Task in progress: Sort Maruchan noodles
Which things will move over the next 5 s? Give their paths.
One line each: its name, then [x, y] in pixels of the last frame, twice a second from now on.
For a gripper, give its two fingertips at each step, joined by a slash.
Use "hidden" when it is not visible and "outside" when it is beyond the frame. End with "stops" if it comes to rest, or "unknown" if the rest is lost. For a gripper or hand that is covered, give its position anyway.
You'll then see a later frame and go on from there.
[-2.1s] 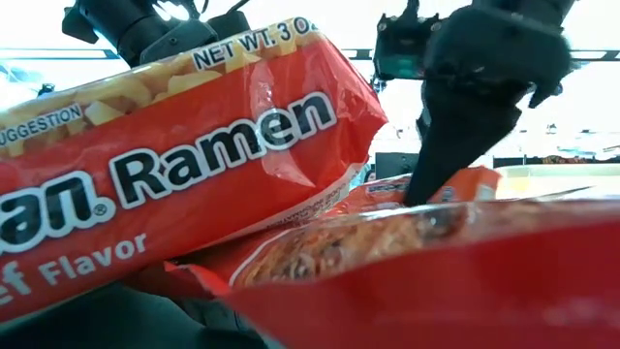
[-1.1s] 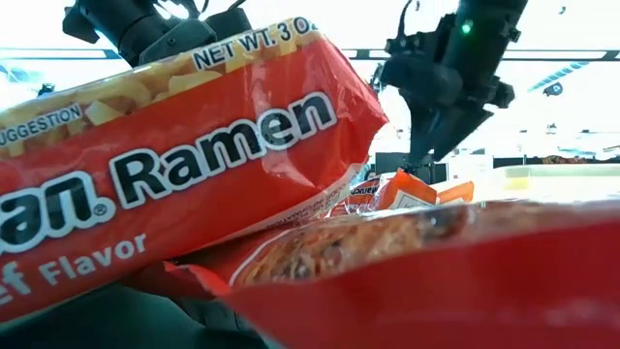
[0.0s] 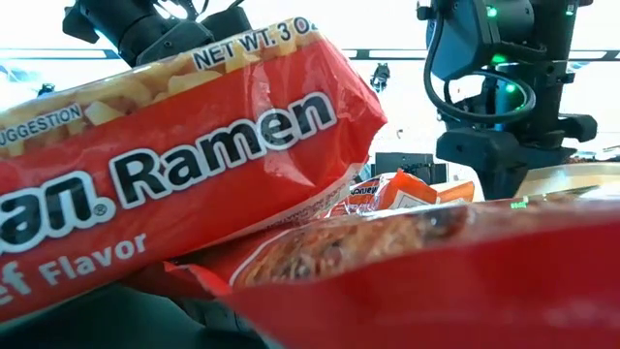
orange ramen packet: [399, 197] [399, 197] [399, 197] [399, 197] [399, 197] [399, 197] [399, 197] [400, 197] [401, 197] [414, 198] [422, 200]
pale yellow plastic container: [568, 187] [572, 187] [573, 186] [561, 185] [552, 185] stops
robot's left gripper: [261, 159]/[261, 153] [254, 168]/[255, 165] [255, 168]/[256, 165] [255, 167]/[256, 165] [257, 166]/[257, 163] [257, 166]/[257, 164] [256, 167]/[256, 164] [259, 165]/[259, 157] [254, 186]/[260, 159] [288, 210]/[301, 188] [300, 214]/[315, 186]
robot's right gripper: [500, 221]/[523, 211] [532, 245]/[562, 241] [573, 242]/[606, 245] [500, 174]/[522, 174] [413, 165]/[432, 160] [431, 190]/[448, 180] [443, 190]/[457, 178] [395, 169]/[410, 165] [403, 179]/[416, 176] [419, 183]/[428, 185] [441, 180]/[444, 189]

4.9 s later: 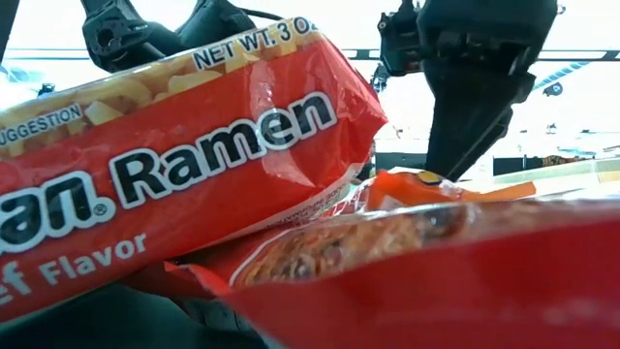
orange ramen packet: [424, 200] [414, 201] [374, 206] [358, 206] [349, 206] [341, 207] [343, 207] [340, 207] [336, 208] [339, 209] [341, 209]
red beef ramen packet: [170, 167] [159, 160] stops
robot's left gripper: [298, 216]/[313, 188] [302, 210]/[316, 179] [299, 209]/[311, 176] [307, 207]/[314, 182] [285, 224]/[295, 202] [280, 223]/[296, 193] [299, 209]/[315, 180] [301, 213]/[318, 186] [304, 211]/[322, 183] [317, 236]/[335, 204] [320, 237]/[336, 208]
robot's right gripper: [434, 180]/[438, 189] [403, 180]/[409, 193] [364, 202]/[378, 203] [353, 153]/[365, 159] [429, 182]/[437, 170] [396, 215]/[407, 215] [398, 228]/[407, 226] [396, 234]/[403, 231] [382, 242]/[389, 235] [373, 234]/[379, 228] [372, 230]/[377, 224]

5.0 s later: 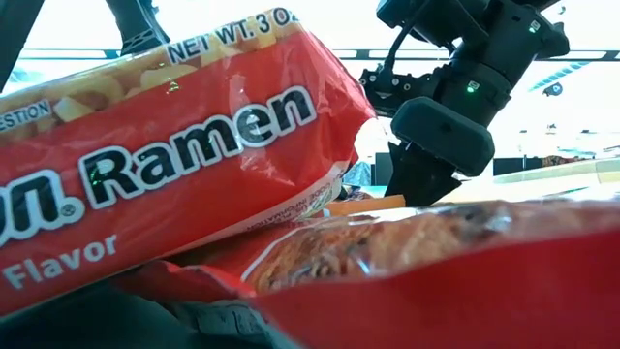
orange ramen packet: [341, 209] [346, 203] [334, 195] [310, 142] hidden hidden hidden hidden hidden hidden hidden
robot's left gripper: [320, 237]/[336, 208] [322, 229]/[325, 222] [317, 210]/[320, 205] [316, 142]/[317, 138] [302, 135]/[303, 134] [298, 165]/[301, 164] [305, 152]/[312, 149] [267, 162]/[274, 157] [214, 173]/[224, 172] [232, 196]/[241, 195] [231, 215]/[240, 215]
robot's right gripper: [372, 230]/[377, 224] [386, 181]/[388, 180] [410, 144]/[410, 148] [417, 131]/[416, 138] [414, 128]/[414, 136] [411, 127]/[411, 135] [407, 124]/[408, 133] [401, 119]/[403, 130] [397, 117]/[400, 128] [396, 116]/[398, 127] [390, 111]/[394, 124]

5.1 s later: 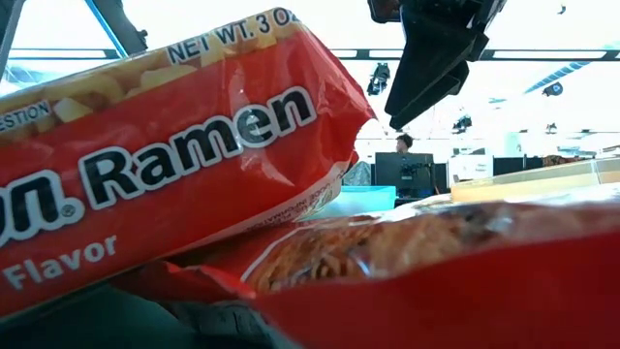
orange ramen packet: hidden hidden hidden hidden hidden hidden hidden hidden [296, 210] [305, 210] [318, 210]
robot's left gripper: [230, 218]/[238, 219] [224, 213]/[230, 212] [223, 169]/[225, 166] [212, 214]/[214, 215] [242, 214]/[243, 210] [258, 199]/[258, 193] [212, 217]/[211, 213] [234, 229]/[234, 225] [241, 242]/[242, 239] [251, 237]/[252, 232] [262, 246]/[263, 242]
robot's right gripper: [390, 111]/[394, 124] [390, 111]/[393, 124] [386, 108]/[390, 122] [385, 107]/[389, 121] [327, 49]/[339, 79] [307, 20]/[320, 56] [329, 61]/[345, 91] [320, 58]/[338, 91] [315, 51]/[332, 84] [365, 176]/[388, 186] [368, 196]/[392, 207]

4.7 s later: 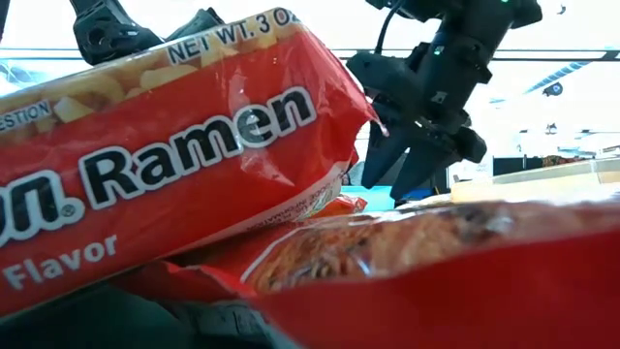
orange ramen packet: [310, 210] [323, 210] [331, 210] [334, 210] [365, 213] [371, 213] [369, 212] [367, 211] stops
robot's left gripper: [253, 239]/[254, 234] [263, 246]/[265, 242] [275, 236]/[278, 231] [280, 232]/[282, 227] [305, 235]/[310, 231] [308, 245]/[313, 241] [310, 244]/[315, 240] [288, 259]/[294, 256] [280, 265]/[286, 262] [279, 263]/[284, 260] [283, 255]/[288, 253]
robot's right gripper: [366, 185]/[390, 196] [383, 204]/[405, 210] [386, 163]/[406, 173] [357, 168]/[386, 194] [356, 170]/[387, 199] [364, 180]/[395, 204] [350, 165]/[378, 193] [350, 181]/[384, 211] [350, 173]/[382, 203] [358, 183]/[393, 212] [357, 179]/[395, 212]

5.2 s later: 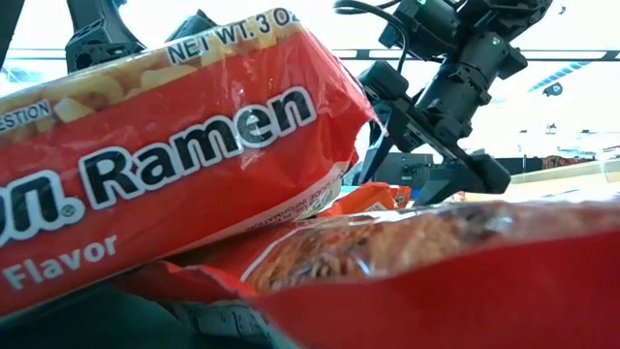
orange ramen packet: [364, 207] [364, 207] [361, 203] [359, 202] [354, 197] [322, 173] hidden hidden hidden [337, 174] [340, 176]
robot's left gripper: [283, 255]/[289, 253] [291, 247]/[296, 244] [296, 243]/[302, 240] [289, 206]/[294, 202] [263, 186]/[269, 185] [254, 187]/[260, 186] [248, 171]/[253, 169] stops
robot's right gripper: [361, 181]/[403, 215] [344, 205]/[385, 239] [338, 200]/[369, 229] [344, 205]/[364, 224] [336, 192]/[351, 210] [306, 151]/[319, 168] [312, 117]/[323, 125] [329, 125]/[337, 125] [331, 161]/[336, 159] [328, 165]/[330, 165] [340, 169]/[347, 166]

